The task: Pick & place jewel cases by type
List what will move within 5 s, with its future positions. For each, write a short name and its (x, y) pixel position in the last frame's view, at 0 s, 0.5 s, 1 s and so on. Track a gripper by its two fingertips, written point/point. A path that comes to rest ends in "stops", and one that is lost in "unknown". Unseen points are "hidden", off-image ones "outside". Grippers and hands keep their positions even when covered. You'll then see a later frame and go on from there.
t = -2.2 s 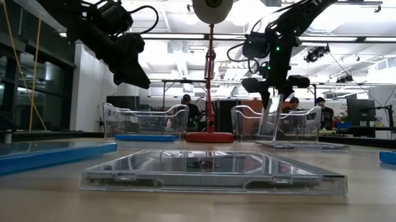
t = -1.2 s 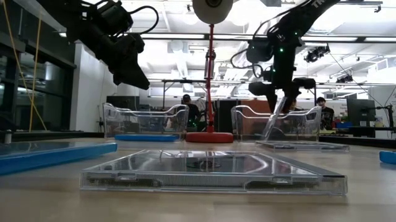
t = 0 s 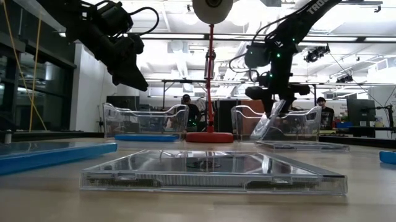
clear jewel case: (268, 120) (266, 139) stops
robot's left gripper: (147, 90)/(148, 87) (147, 90)/(148, 87) (147, 90)/(148, 87) (147, 90)/(148, 87) (147, 90)/(148, 87) (153, 77)/(154, 70) (185, 75)/(186, 65) (210, 82)/(211, 70) (238, 106)/(242, 96) (250, 119)/(255, 110) (258, 132)/(265, 123)
robot's right gripper: (270, 117)/(280, 116) (265, 118)/(282, 117) (261, 112)/(278, 113) (262, 68)/(279, 75) (267, 38)/(282, 50) (290, 45)/(309, 57) (324, 63)/(349, 65) (324, 76)/(349, 73) (325, 94)/(354, 93) (338, 118)/(372, 122) (330, 133)/(364, 141)

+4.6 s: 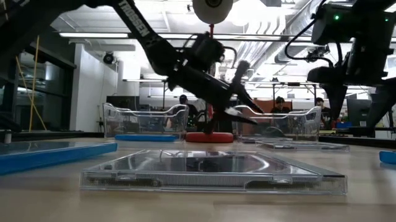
clear jewel case with dark tray: (303, 146) (303, 146) (303, 146) (303, 146) (303, 146) (302, 146) (300, 146) (297, 146) (294, 146) (293, 145) (292, 143)
robot's left gripper: (258, 122)/(264, 113) (255, 136)/(262, 128) (250, 141)/(257, 134) (250, 142)/(257, 135) (250, 142)/(258, 135) (253, 142)/(260, 134) (253, 142)/(261, 134) (253, 148)/(260, 140) (243, 156)/(251, 150) (250, 164)/(259, 158) (247, 165)/(256, 159)
robot's right gripper: (337, 121)/(371, 125) (330, 134)/(363, 142) (323, 132)/(355, 140) (318, 137)/(349, 148) (322, 142)/(352, 154) (317, 139)/(346, 153) (311, 141)/(339, 155) (303, 138)/(329, 153) (303, 139)/(329, 153) (298, 136)/(323, 151) (295, 133)/(319, 149)

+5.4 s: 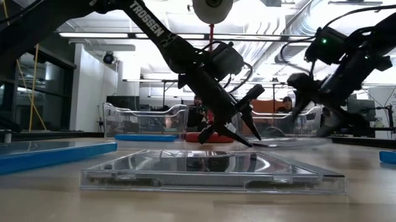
clear jewel case with dark tray: (291, 142) (291, 139) (292, 140) (294, 143) (297, 146) (296, 146) (294, 145) (293, 140) (291, 134) (288, 127) (285, 123)
robot's right gripper: (286, 119)/(307, 136) (293, 109)/(314, 129) (297, 113)/(318, 134) (294, 117)/(317, 135) (312, 134)/(342, 149) (306, 143)/(337, 158) (296, 121)/(321, 140) (295, 113)/(318, 132) (293, 101)/(314, 121) (290, 84)/(308, 107) (288, 82)/(305, 105)

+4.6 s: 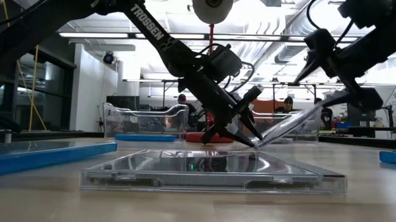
clear jewel case with dark tray: (288, 126) (285, 122) (285, 123) (289, 127) (295, 137) (299, 146) (297, 146) (289, 146) (285, 144) (277, 134) (275, 130)
robot's right gripper: (292, 87)/(310, 110) (287, 80)/(303, 103) (287, 80)/(303, 103) (300, 98)/(314, 114) (312, 120)/(326, 130) (308, 125)/(327, 137) (323, 139)/(347, 151) (309, 146)/(333, 159) (297, 125)/(316, 140) (289, 102)/(305, 120) (285, 96)/(299, 113)

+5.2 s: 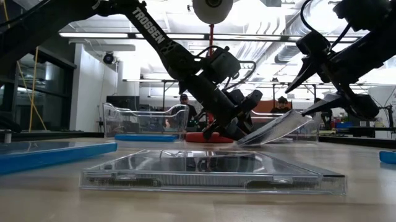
clear jewel case with dark tray: (274, 128) (278, 116) (320, 134) (357, 150) (363, 150) stops
robot's left gripper: (254, 158)/(262, 154) (263, 155)/(270, 149) (280, 148)/(286, 140) (280, 148)/(286, 141) (282, 143)/(287, 135) (287, 132)/(292, 123) (291, 125)/(295, 115) (293, 121)/(297, 110) (293, 118)/(296, 106) (293, 119)/(296, 107) (293, 114)/(295, 102)
robot's right gripper: (283, 94)/(297, 112) (282, 80)/(295, 102) (278, 65)/(288, 89) (292, 89)/(306, 111) (302, 85)/(317, 105) (352, 69)/(375, 77) outside outside outside outside outside

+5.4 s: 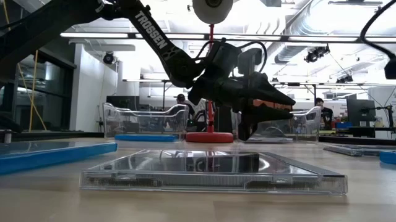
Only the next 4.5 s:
clear jewel case with dark tray: (363, 150) (363, 150) (345, 149) (313, 148) (281, 146) (274, 145) (274, 144) (276, 147) stops
robot's left gripper: (293, 114)/(295, 102) (293, 115)/(295, 103) (290, 123)/(292, 112) (276, 146)/(279, 139) (275, 148)/(279, 141) (280, 145)/(283, 138) (282, 141)/(282, 140) (282, 127)/(282, 127) (228, 119)/(228, 119) (227, 147)/(227, 147)
robot's right gripper: outside outside (394, 158)/outside (318, 138)/(342, 148) (299, 129)/(320, 140) (289, 122)/(308, 134) (291, 123)/(311, 135) (300, 129)/(321, 140) (303, 131)/(324, 141) (300, 129)/(320, 139)

